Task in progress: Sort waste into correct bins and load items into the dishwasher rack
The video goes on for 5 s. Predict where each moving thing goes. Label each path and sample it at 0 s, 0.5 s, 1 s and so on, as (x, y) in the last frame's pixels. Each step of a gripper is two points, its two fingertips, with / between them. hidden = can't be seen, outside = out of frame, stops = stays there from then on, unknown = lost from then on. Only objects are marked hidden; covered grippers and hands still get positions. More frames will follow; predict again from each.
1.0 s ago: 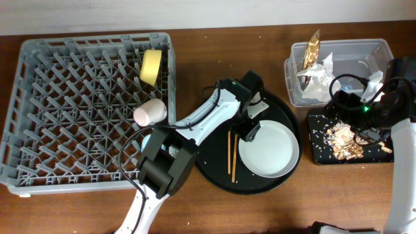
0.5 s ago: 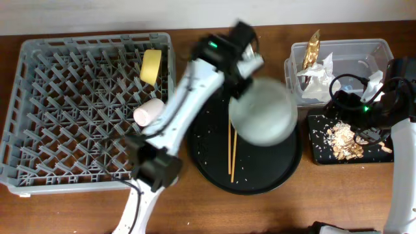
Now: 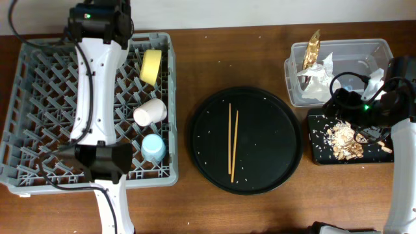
wooden chopstick: (229, 138) (229, 138) (229, 138) (232, 139) (235, 138) (230, 132) (178, 126) (128, 123) stops
wooden chopstick: (235, 146) (235, 146) (235, 146) (237, 146) (242, 147) (242, 147) (242, 147) (242, 147) (238, 146) (164, 124) (131, 124)
robot's left gripper: (76, 29)/(76, 29) (86, 48)/(108, 54) (214, 98)/(231, 104) (223, 123)/(228, 124) (231, 118)/(237, 120) (237, 123)/(237, 123) (182, 79)/(182, 79) (125, 99)/(136, 99) (237, 133)/(249, 140) (206, 82)/(206, 82) (113, 107)/(129, 106)
robot's right gripper: (322, 109)/(351, 125) (323, 108)/(351, 125) (322, 108)/(351, 125) (321, 113)/(350, 130) (321, 113)/(350, 130) (321, 115)/(349, 132) (320, 114)/(350, 131) (322, 112)/(352, 128) (321, 117)/(351, 134) stops

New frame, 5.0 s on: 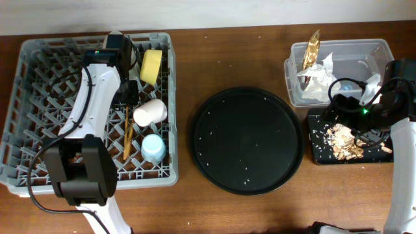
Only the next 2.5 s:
robot's left gripper: (113, 107)/(129, 106) (107, 82)/(142, 78) (107, 82)/(143, 78) (107, 82)/(143, 78) (110, 74)/(145, 69) (104, 151)/(139, 148)
robot's right gripper: (321, 116)/(351, 132) (310, 139)/(351, 141) (294, 132)/(329, 130) (285, 143)/(316, 140) stops

